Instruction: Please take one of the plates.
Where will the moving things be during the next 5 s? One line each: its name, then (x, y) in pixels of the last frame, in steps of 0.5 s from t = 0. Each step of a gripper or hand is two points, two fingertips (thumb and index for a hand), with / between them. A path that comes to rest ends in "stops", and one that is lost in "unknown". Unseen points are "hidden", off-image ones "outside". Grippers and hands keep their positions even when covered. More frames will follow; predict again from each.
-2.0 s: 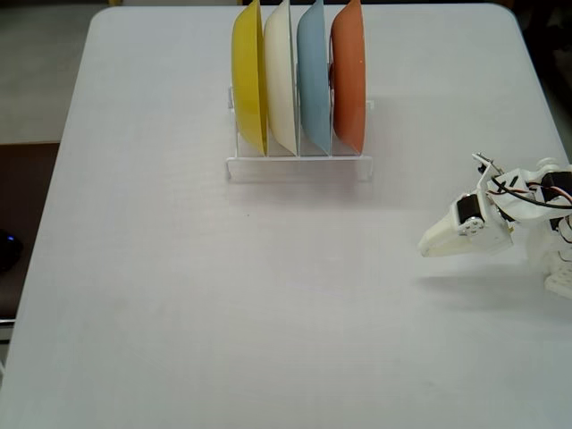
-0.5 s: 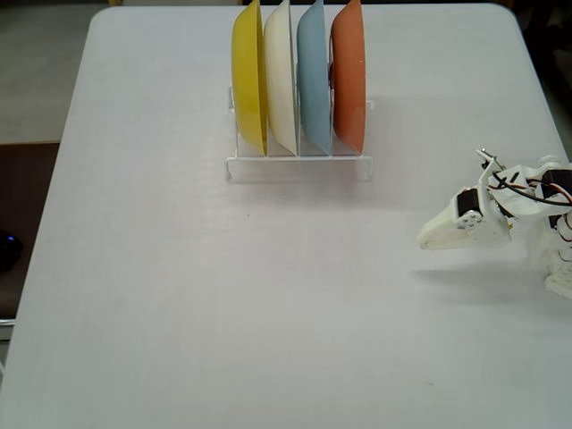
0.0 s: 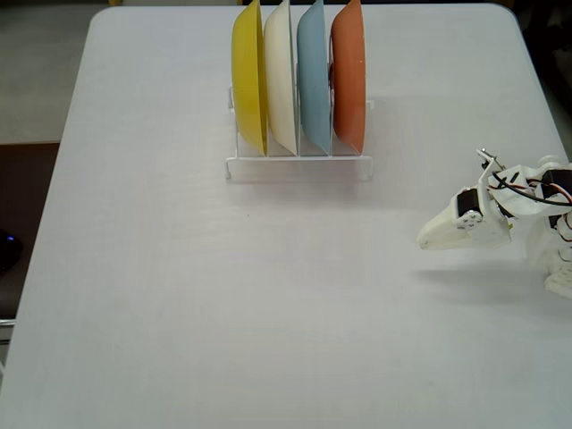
orange plate: (349, 76) (349, 76) (349, 76) (349, 76) (349, 76) (349, 76) (349, 76) (349, 76) (356, 65) (365, 51) (379, 37)
gripper: (419, 242)/(419, 242) (419, 242)/(419, 242) (422, 242)/(421, 242) (426, 173)/(426, 172) (393, 79)/(391, 78) (378, 43)/(359, 33) (368, 47)/(345, 38) (359, 42)/(345, 36) (356, 34)/(355, 34) outside outside

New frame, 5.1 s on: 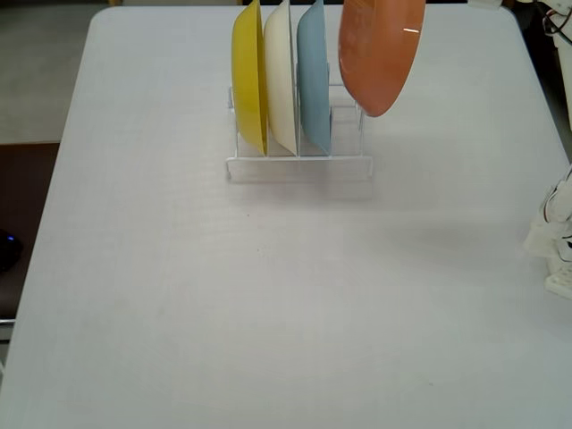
orange plate: (382, 34) (374, 63) (392, 84) (355, 100) (261, 108) (222, 125) (216, 126) (216, 127) (215, 119) (209, 123) (180, 135)
human hand: outside outside outside outside outside outside outside (156, 223)/(136, 182) (171, 200)/(143, 179) (162, 201)/(134, 182) (133, 216)/(105, 198)
gripper: outside outside outside (395, 10)/(396, 9) (327, 20)/(328, 20) (302, 41)/(303, 40) (300, 42)/(301, 41) (300, 42)/(301, 41) (302, 39)/(302, 38) (298, 39)/(330, 4) (308, 47)/(331, 3)

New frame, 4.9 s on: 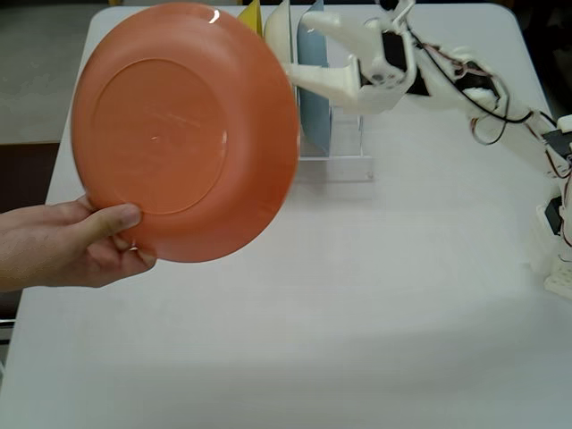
orange plate: (185, 132) (160, 145) (157, 138) (147, 140) hidden hidden hidden hidden hidden hidden hidden
human hand: (138, 214)/(110, 196) (114, 227)/(88, 209) (112, 222)/(85, 205) (102, 224)/(75, 206) outside outside outside outside outside outside outside
gripper: (296, 55)/(321, 13) (368, 30)/outside (382, 80)/(390, 40) (394, 131)/(392, 99) (409, 168)/(404, 137) (412, 191)/(403, 162) (412, 217)/(411, 215) (420, 234)/(420, 234) (421, 236)/(420, 235) (417, 233)/(417, 233) (418, 240)/(418, 240)

